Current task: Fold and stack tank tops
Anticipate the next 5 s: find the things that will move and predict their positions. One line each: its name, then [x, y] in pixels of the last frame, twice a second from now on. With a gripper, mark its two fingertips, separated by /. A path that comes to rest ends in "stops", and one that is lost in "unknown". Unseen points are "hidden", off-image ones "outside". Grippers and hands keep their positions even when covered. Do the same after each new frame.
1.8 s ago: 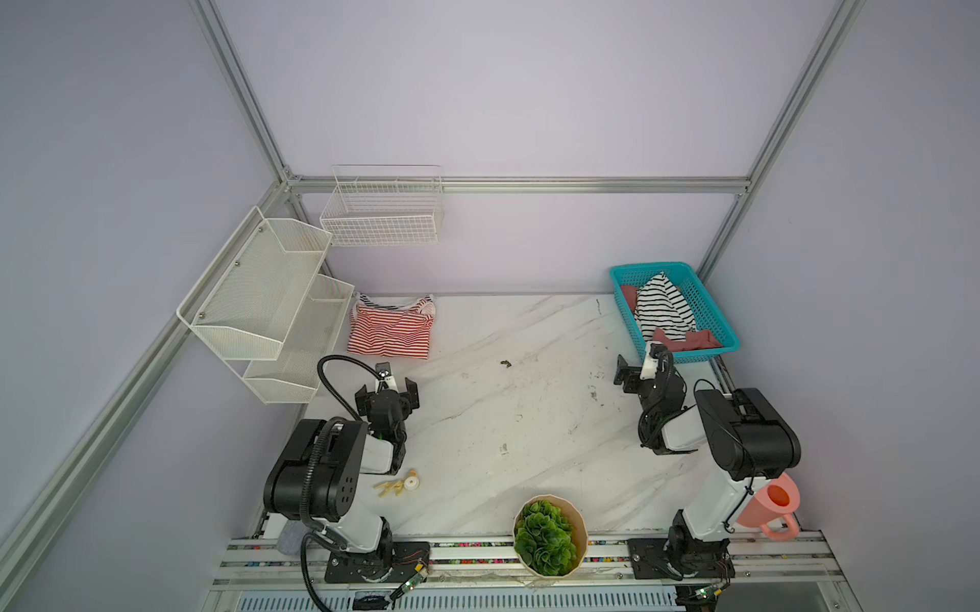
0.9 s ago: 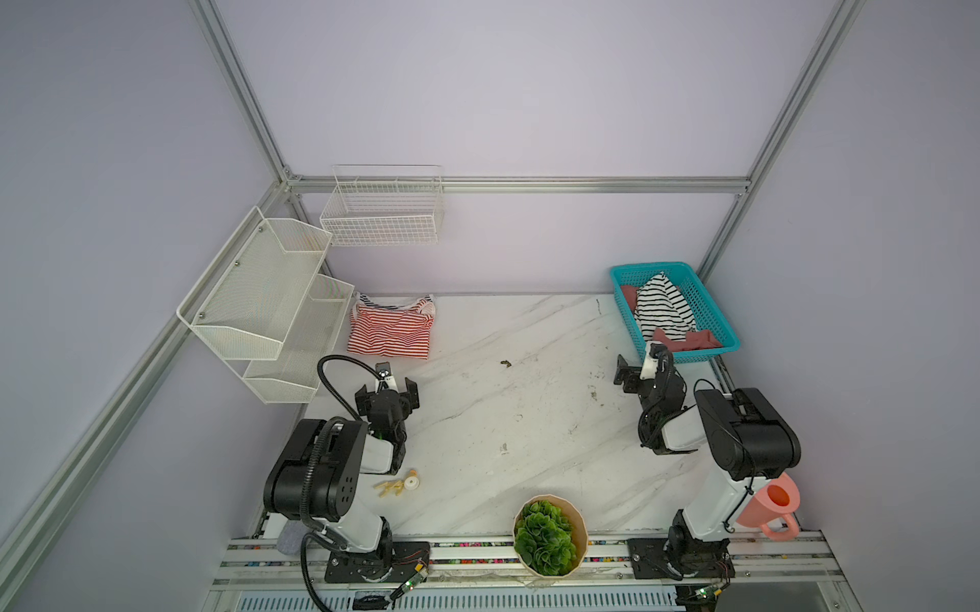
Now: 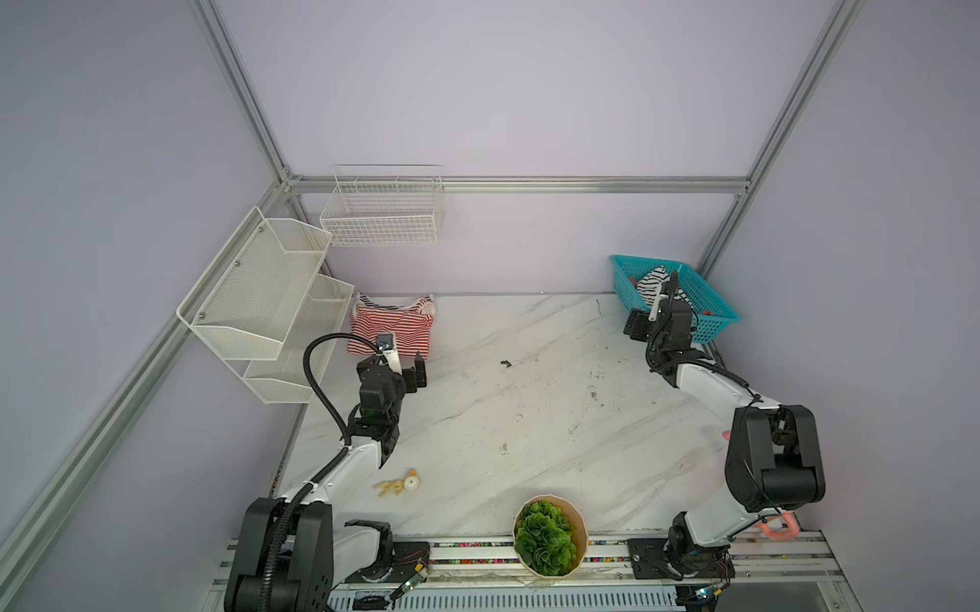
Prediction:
black and white striped tank top: [661, 291] [658, 304] [660, 306] [660, 307] [660, 307] [659, 307] [658, 305] [654, 304] [642, 293] [598, 294] [539, 340]
left gripper: [367, 360]/[420, 355] [383, 363]/[430, 358] [387, 363]/[435, 360] [399, 357]/[444, 354] [412, 352]/[454, 351] [429, 352]/[468, 352] [441, 353]/[477, 354] [444, 353]/[480, 355] stops
right gripper: [631, 311]/[669, 311] [616, 343]/[645, 341] [606, 347]/[634, 344] [617, 329]/[639, 326] [626, 314]/[643, 311] [632, 317]/[645, 315] [640, 314]/[649, 311] [650, 303]/[655, 298] [652, 278]/[656, 274] [614, 268]/[616, 264] [535, 323]/[537, 318]

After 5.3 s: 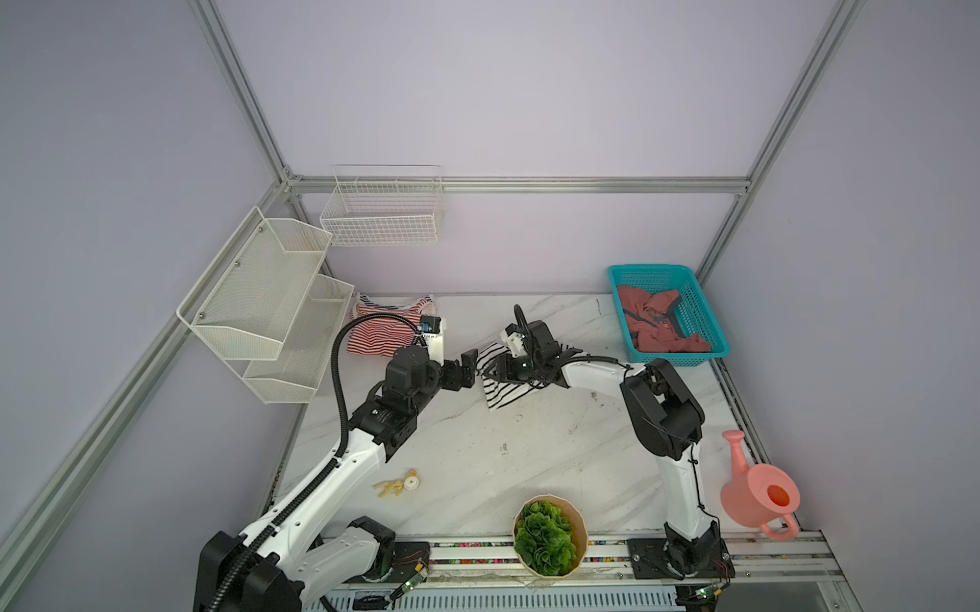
left gripper: [446, 352]/[476, 350] [466, 375]/[479, 375] [485, 397]/[493, 388] [494, 396]/[499, 386] [499, 365]/[500, 359] [498, 355]/[498, 350] [499, 353]/[499, 348] stops
right gripper: [488, 369]/[490, 364] [499, 347]/[506, 339] [531, 352]/[536, 343] [544, 354]/[549, 345] [549, 357]/[553, 347] [541, 369]/[549, 359] [547, 383]/[555, 373] [541, 382]/[551, 372] [540, 390]/[551, 378] [546, 399]/[553, 382] [548, 398]/[553, 379]

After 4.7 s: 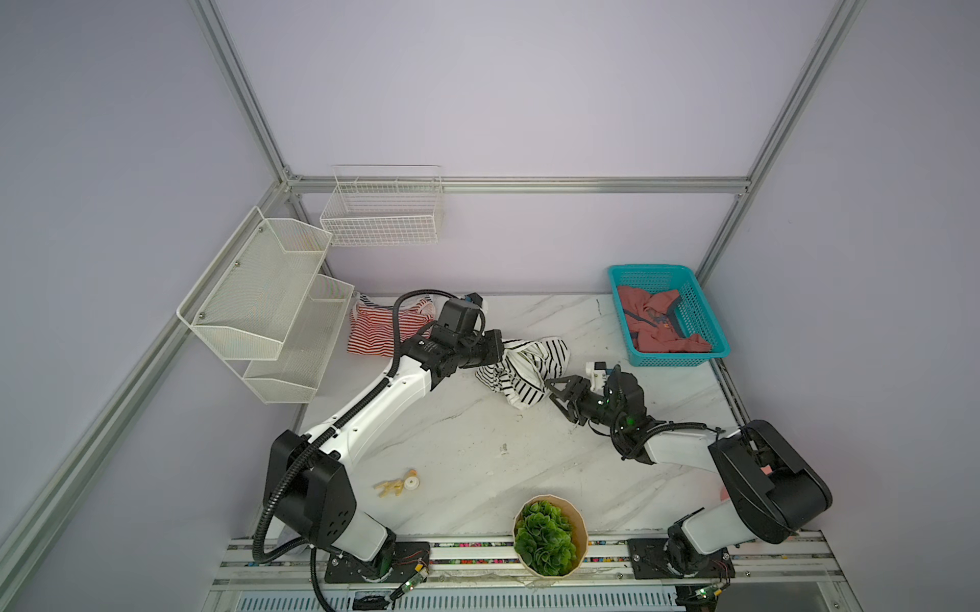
left gripper: [504, 349]/[504, 344] [505, 348]/[505, 343] [505, 347]/[505, 343] [505, 347]/[505, 343] [505, 347]/[505, 343] [507, 349]/[507, 345] [508, 351]/[508, 347] [504, 352]/[504, 347] [494, 369]/[494, 364] [496, 386]/[497, 375] [500, 392]/[501, 378]
right gripper: [548, 398]/[551, 379] [548, 399]/[555, 379] [543, 401]/[550, 381] [541, 399]/[548, 379] [542, 395]/[547, 373] [543, 386]/[547, 373] [545, 378]/[547, 372] [551, 360]/[552, 356] [555, 324]/[558, 320] [554, 343]/[557, 338] [548, 365]/[551, 360]

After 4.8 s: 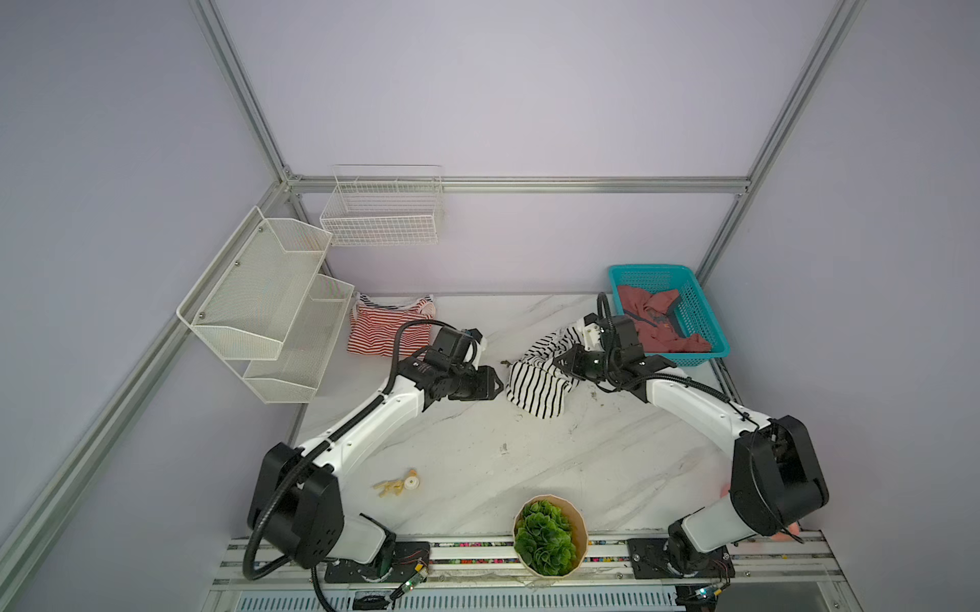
black and white striped tank top: [544, 375] [534, 380] [524, 386] [517, 390] [522, 387] [523, 385] [529, 373] [534, 361] [533, 342] [521, 324] [518, 320]
left gripper: [499, 395]/[501, 379] [501, 389]/[502, 376] [503, 383]/[504, 372] [500, 385]/[503, 377] [482, 416]/[492, 412] [474, 424]/[483, 422] [473, 395]/[479, 392] [472, 366]/[474, 362] [466, 318]/[466, 312] [453, 267]/[451, 261] [453, 251]/[450, 246]
right gripper: [553, 363]/[556, 358] [541, 368]/[544, 363] [529, 374]/[532, 369] [524, 378]/[527, 374] [544, 380]/[547, 375] [547, 377]/[550, 373] [554, 351]/[557, 346] [562, 325]/[565, 320] [579, 282]/[582, 277] [600, 238]/[603, 233] [595, 229]/[598, 224]

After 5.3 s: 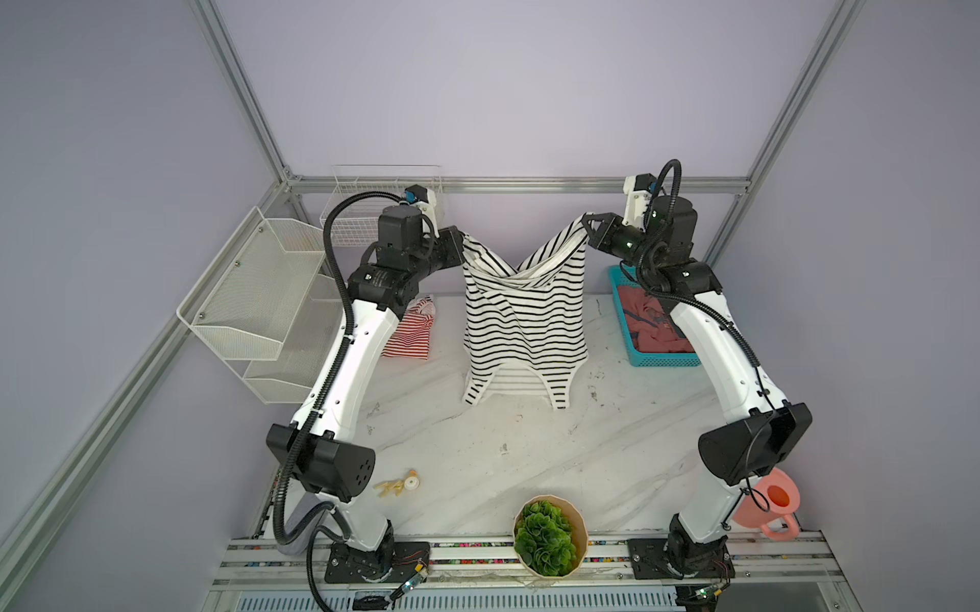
black and white striped tank top: [525, 317] [519, 270] [515, 347] [517, 373] [519, 381] stops
left gripper: [464, 237]/[461, 233] [466, 235]/[463, 230] [474, 372]/[473, 366] [478, 417]/[477, 411] [470, 396]/[474, 387] [462, 375]/[472, 363] [467, 350]/[481, 343] [467, 343]/[481, 336] [467, 345]/[481, 339] [467, 341]/[478, 336] [453, 338]/[463, 335]
right gripper: [582, 220]/[585, 216] [589, 218]/[592, 214] [588, 338]/[590, 333] [594, 384]/[596, 378] [593, 382]/[597, 369] [593, 379]/[599, 361] [562, 386]/[567, 369] [559, 386]/[564, 369] [559, 387]/[563, 370] [558, 390]/[561, 379] [558, 389]/[561, 381]

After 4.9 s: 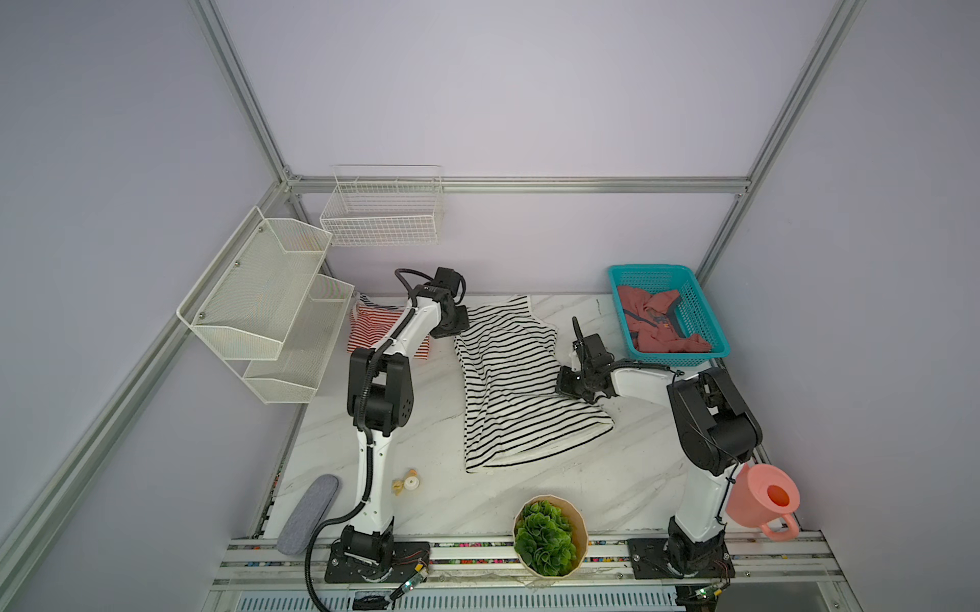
left gripper: [455, 334]/[464, 330] [444, 364]/[453, 360] [440, 381]/[449, 377] [453, 362]/[464, 357] [466, 344]/[478, 337] [459, 348]/[469, 341] [444, 376]/[453, 366] [440, 386]/[451, 376] [443, 370]/[458, 355] [467, 345]/[478, 331] [485, 340]/[495, 327]
right gripper: [557, 390]/[560, 382] [564, 380]/[567, 374] [569, 375]/[572, 369] [573, 381]/[576, 375] [576, 387]/[579, 381] [575, 384]/[578, 377] [573, 364]/[576, 358] [575, 348]/[578, 342] [581, 363]/[585, 351] [587, 390]/[592, 376] [588, 399]/[593, 385]

